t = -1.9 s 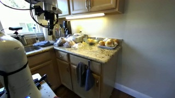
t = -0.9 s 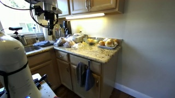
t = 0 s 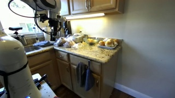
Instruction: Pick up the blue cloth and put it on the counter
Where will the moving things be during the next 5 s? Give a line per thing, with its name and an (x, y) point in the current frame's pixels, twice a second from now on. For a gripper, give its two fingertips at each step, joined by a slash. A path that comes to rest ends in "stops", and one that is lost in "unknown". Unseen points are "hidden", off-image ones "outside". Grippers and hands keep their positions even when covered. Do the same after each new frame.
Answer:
gripper: (54, 41)/(52, 41) (54, 41)/(52, 41) (54, 41)/(52, 41) (56, 42)/(54, 42) (62, 46)/(59, 45) (64, 49)/(61, 49) (67, 51)/(63, 51) (74, 57)/(69, 56) (76, 59)/(70, 58) (77, 60)/(71, 59) (82, 65)/(75, 64)

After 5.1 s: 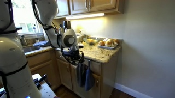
gripper: (82, 65)/(75, 64) (83, 67)/(76, 66) (86, 66)/(79, 66) (89, 69)/(82, 68) (91, 72)/(84, 70) (91, 72)/(84, 70) (90, 71)/(87, 70) (90, 72)/(88, 71) (89, 71)/(87, 71) (89, 68)/(87, 68) (88, 68)/(86, 68)

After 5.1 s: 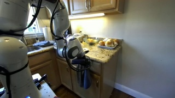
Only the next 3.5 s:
blue cloth: (87, 78) (86, 76) (88, 73) (90, 69) (89, 62) (90, 52) (92, 47) (96, 51)
gripper: (88, 67)/(86, 67) (87, 65)/(85, 65) (88, 62)/(87, 63) (91, 58)/(89, 58) (92, 51)/(90, 52) (92, 41)/(91, 42) (92, 37)/(91, 38) (93, 46)/(90, 48)

